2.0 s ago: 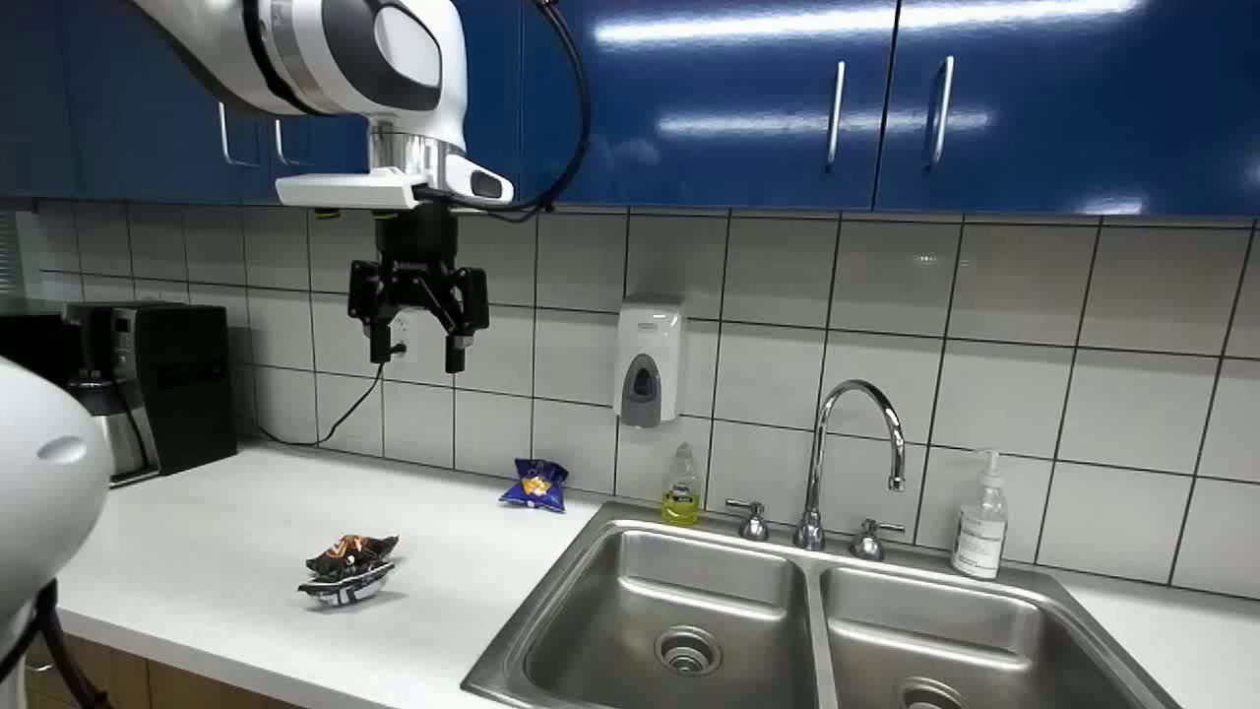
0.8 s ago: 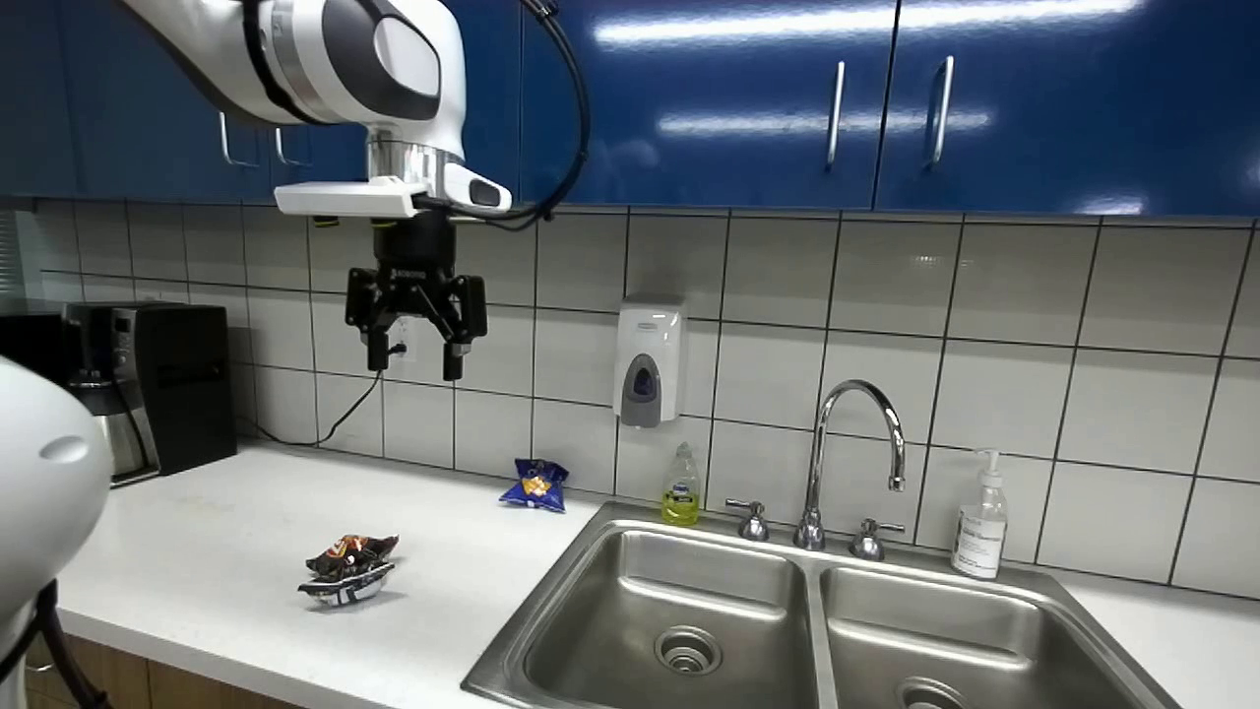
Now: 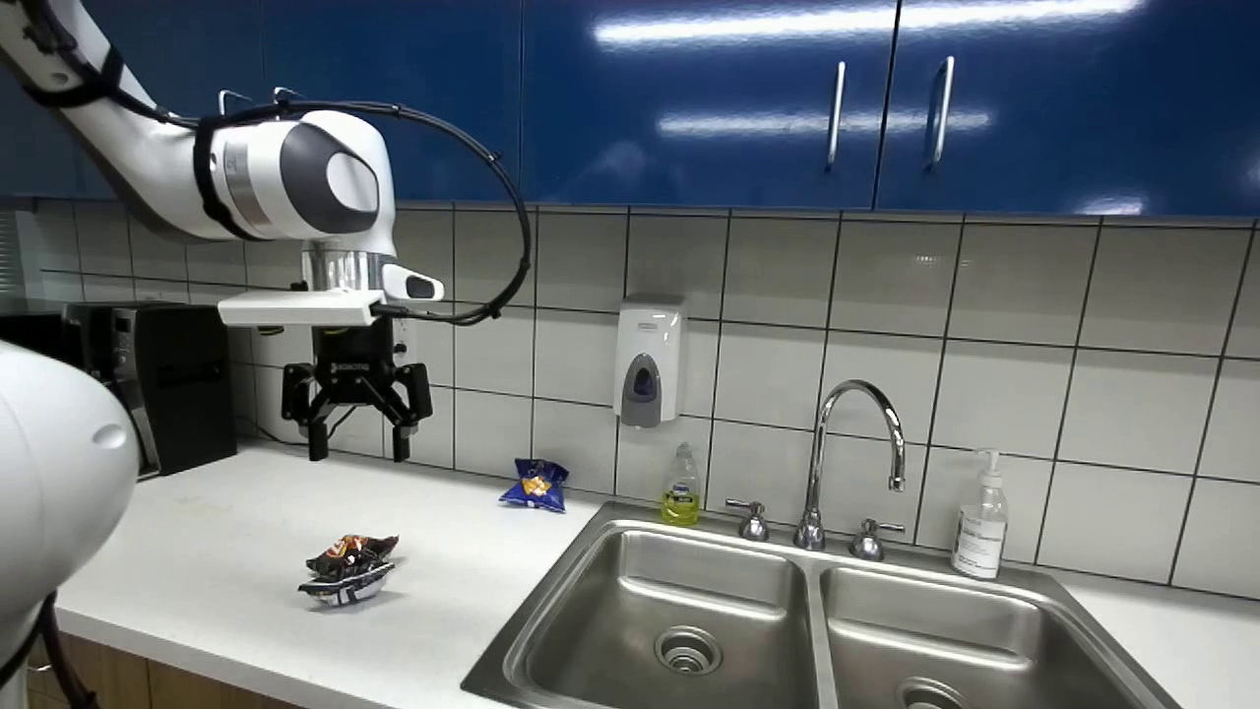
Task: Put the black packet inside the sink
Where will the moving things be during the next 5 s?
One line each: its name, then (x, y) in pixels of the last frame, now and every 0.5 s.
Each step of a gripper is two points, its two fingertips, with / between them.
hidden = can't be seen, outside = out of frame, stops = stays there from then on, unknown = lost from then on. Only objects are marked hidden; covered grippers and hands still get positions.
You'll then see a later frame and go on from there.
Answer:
gripper: (402, 460)/(323, 461) (385, 512)/(306, 511) (375, 538)/(296, 538) (377, 546)/(301, 551) (382, 549)/(310, 557) (385, 546)/(316, 557) (387, 542)/(321, 554) (384, 546)/(325, 557) (366, 557)/(345, 560) (356, 561)/(355, 561) (363, 554)/(363, 554)

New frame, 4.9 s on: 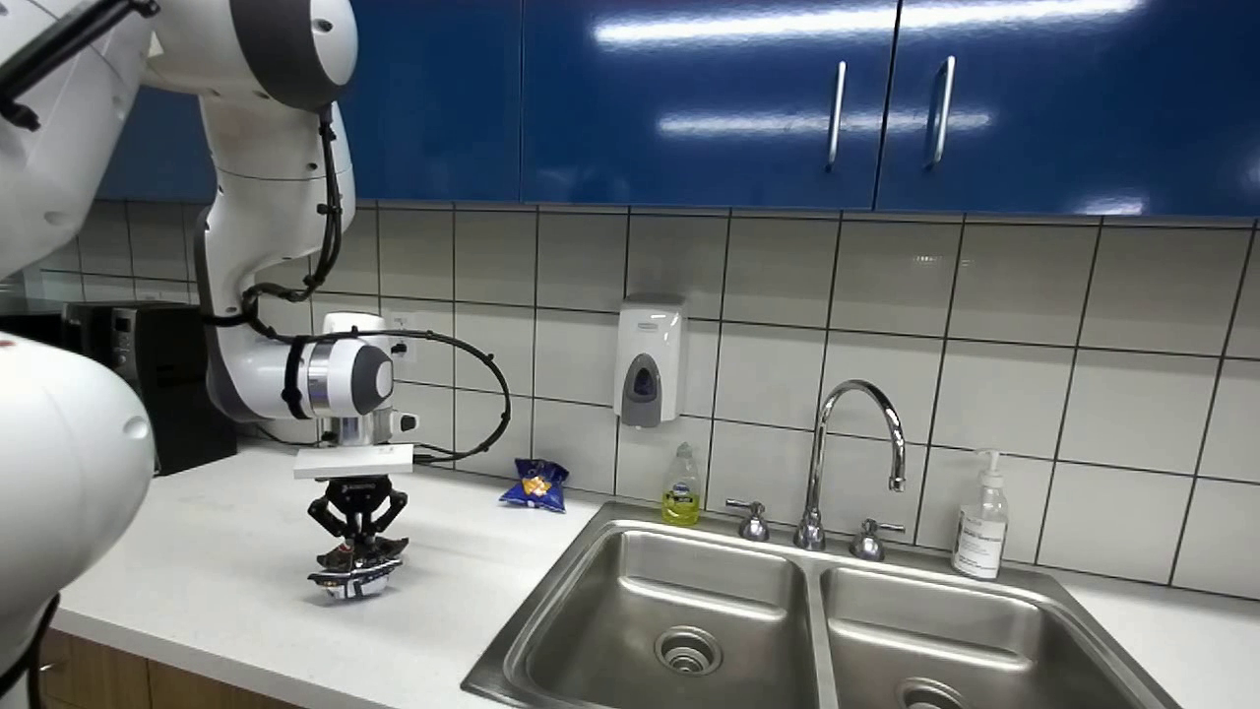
black snack packet: (358, 565) (362, 543) (392, 523) (423, 502) (485, 496) (555, 493) (601, 509) (641, 530) (646, 579) (648, 629) (651, 671)
gripper: (362, 559)/(361, 559) (366, 536)/(365, 536) (367, 514)/(366, 514) (411, 494)/(411, 494) (491, 486)/(490, 486) (556, 486)/(556, 486) (613, 491)/(612, 491) (639, 522)/(639, 521) (644, 571)/(644, 571) (645, 622)/(644, 622) (647, 662)/(646, 661)

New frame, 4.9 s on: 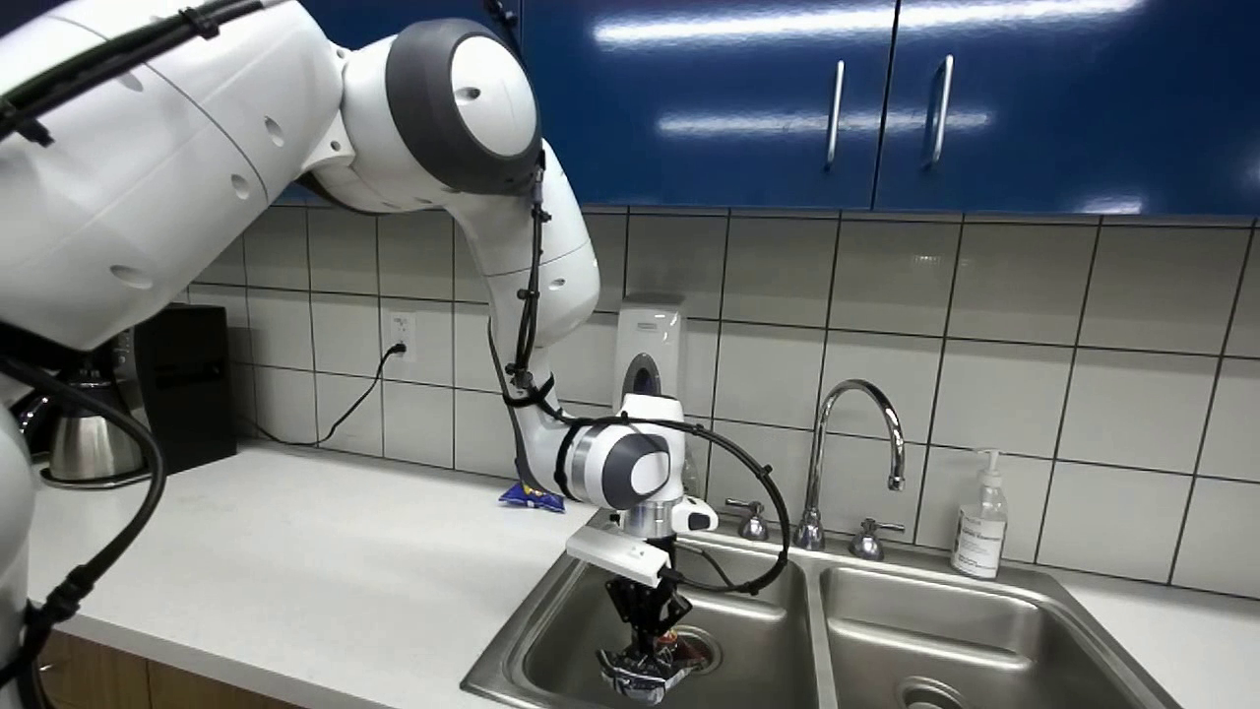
black snack packet: (650, 670) (656, 682) (656, 685) stops
gripper: (646, 658)/(646, 657) (651, 671)/(650, 671) (653, 672)/(653, 672) (654, 672)/(653, 671) (651, 674)/(650, 674) (645, 683)/(644, 683) (644, 694)/(644, 694) (658, 699)/(630, 688) (676, 684)/(622, 663) (677, 660)/(624, 641) (660, 626)/(609, 608)

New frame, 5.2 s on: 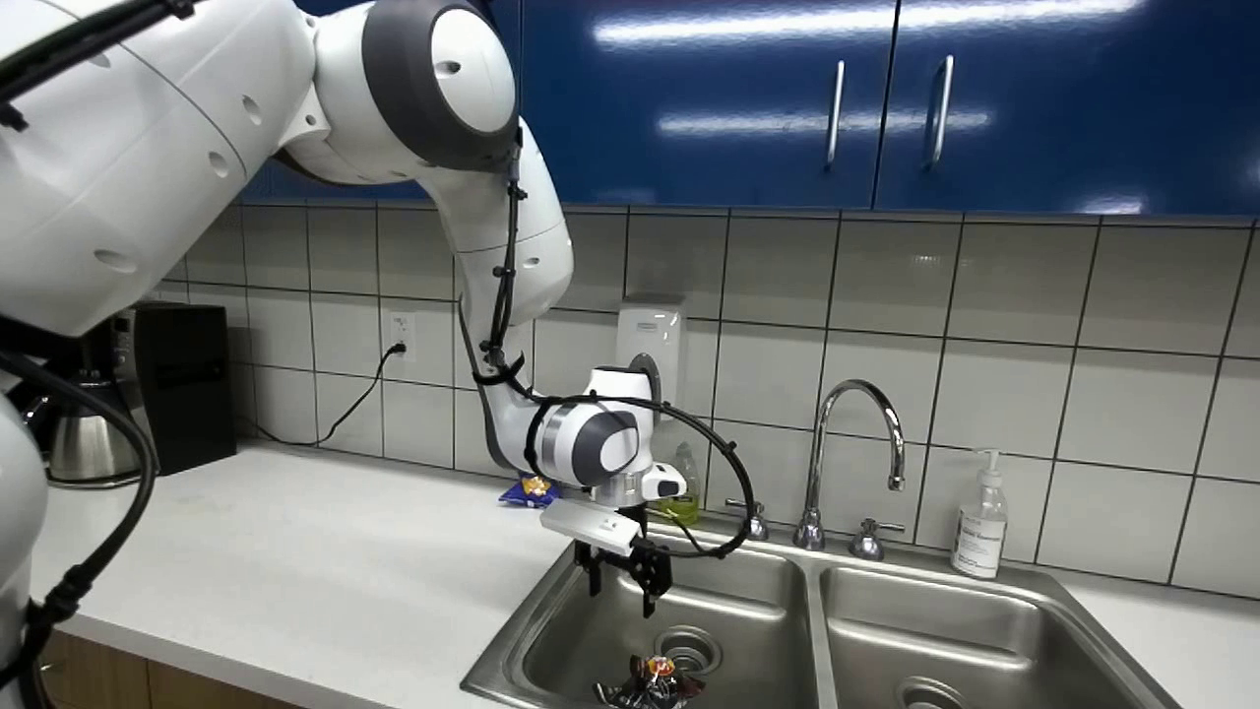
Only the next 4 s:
gripper: (648, 614)/(597, 597) (611, 598)/(559, 583) (563, 599)/(506, 591) (530, 605)/(471, 599) (499, 615)/(440, 607) (469, 613)/(410, 605) (459, 598)/(401, 589) (464, 587)/(407, 577) (460, 585)/(403, 574)

